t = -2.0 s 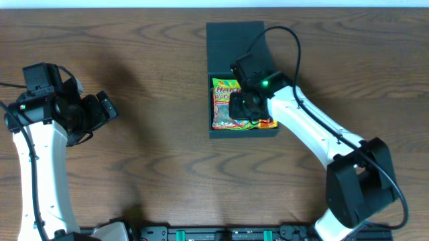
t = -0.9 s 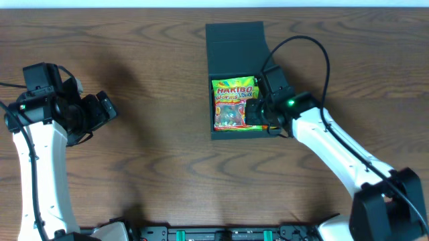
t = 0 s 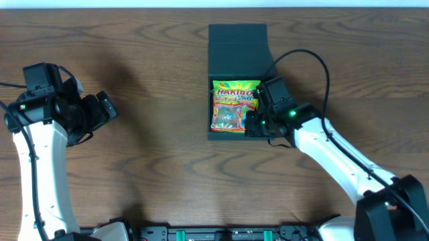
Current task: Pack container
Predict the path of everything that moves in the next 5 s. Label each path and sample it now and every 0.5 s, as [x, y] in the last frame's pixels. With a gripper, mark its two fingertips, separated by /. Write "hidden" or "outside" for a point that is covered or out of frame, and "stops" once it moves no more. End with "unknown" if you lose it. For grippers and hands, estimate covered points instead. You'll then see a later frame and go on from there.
robot's right gripper: [249, 126]/[249, 126] [242, 123]/[242, 123] [245, 125]/[245, 125] [238, 116]/[238, 116] [231, 123]/[231, 123] [240, 94]/[240, 94] [231, 99]/[231, 99] [229, 100]/[229, 100] [230, 87]/[230, 87] [234, 88]/[234, 88] [229, 102]/[229, 102]

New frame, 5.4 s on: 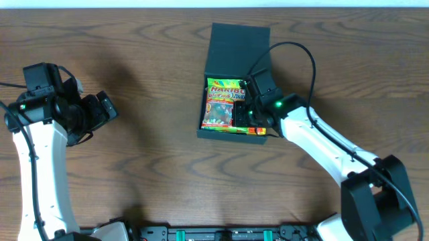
robot's right gripper: [236, 117]/[236, 117] [225, 112]/[225, 112] [220, 126]/[220, 126] [223, 101]/[223, 101] [304, 80]/[304, 80] [295, 99]/[297, 100] [272, 96]/[279, 99] [267, 81]/[275, 83] [272, 86]/[281, 88] [269, 85]/[278, 86] [266, 82]/[274, 84]

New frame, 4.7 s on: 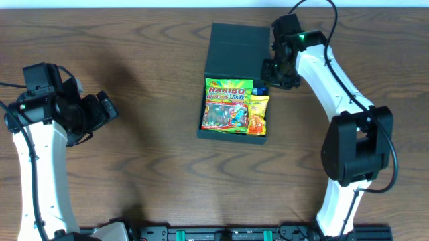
dark green lidded box: [237, 84] [237, 84] [238, 87] [239, 97] [238, 107] [228, 112] [224, 115] [224, 118] stops
Haribo gummy worms bag: [227, 106] [228, 105] [231, 109] [237, 122] [235, 133] [222, 138] [215, 141] [215, 145] [218, 147] stops
yellow-orange snack packet: [257, 115] [258, 115] [262, 117] [270, 125] [269, 137] [255, 144] [248, 150] [248, 153] stops
blue snack packet: [257, 92] [258, 92] [260, 94] [262, 102] [261, 112] [251, 119] [246, 124] stops
robot's right gripper: [267, 83]/[275, 85] [266, 85]/[273, 87] [272, 88]/[272, 88] [270, 91]/[270, 91] [272, 105]/[272, 105] [256, 112]/[256, 112] [258, 121]/[258, 121] [257, 121]/[257, 121] [254, 123]/[261, 122] [270, 107]/[271, 107] [316, 106]/[316, 106]

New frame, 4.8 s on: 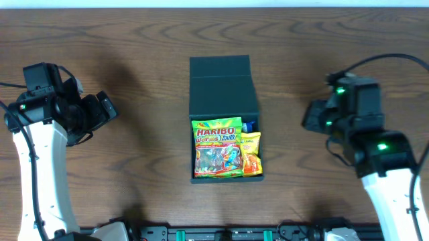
dark green lidded box: [225, 120] [225, 120] [225, 120] [225, 120] [222, 119] [219, 118] [216, 118] [218, 128] [224, 157] stops
robot's right gripper: [309, 106]/[309, 106] [290, 104]/[290, 104] [269, 83]/[269, 83] [265, 89]/[265, 89] [253, 96]/[253, 96] [238, 86]/[238, 86] [233, 80]/[233, 80] [237, 67]/[237, 67] [255, 87]/[255, 87] [266, 121]/[266, 121] [253, 157]/[253, 157]

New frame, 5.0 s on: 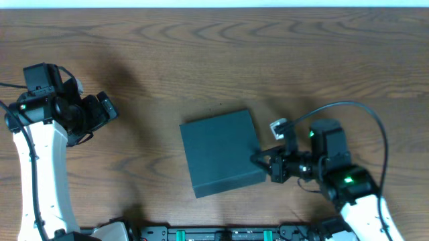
dark green lidded box: [223, 153] [223, 154] [217, 145] [210, 136] [209, 135] [209, 134] [209, 134] [209, 134] [212, 132] [219, 128] [223, 127]
robot's right gripper: [253, 157]/[253, 157] [243, 175]/[243, 175] [236, 178]/[236, 178] [215, 171]/[215, 171] [190, 170]/[190, 170] [186, 170]/[186, 170] [178, 151]/[178, 151] [171, 137]/[171, 137] [167, 134]/[167, 134] [182, 114]/[182, 114] [189, 111]/[189, 111]

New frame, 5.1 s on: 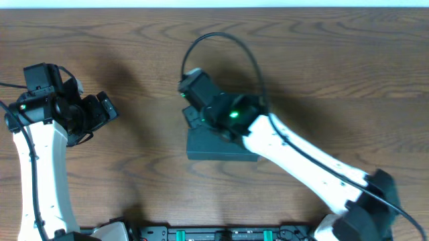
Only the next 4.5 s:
dark green lidded box: [224, 127] [224, 127] [224, 127] [222, 119] [221, 104] [220, 96] stops
robot's right gripper: [196, 108]/[196, 108] [234, 131]/[234, 131] [232, 172]/[232, 172] [221, 155]/[221, 155] [224, 130]/[224, 130] [207, 115]/[207, 115] [204, 90]/[204, 90] [236, 59]/[236, 59] [239, 67]/[239, 67] [249, 69]/[249, 69]

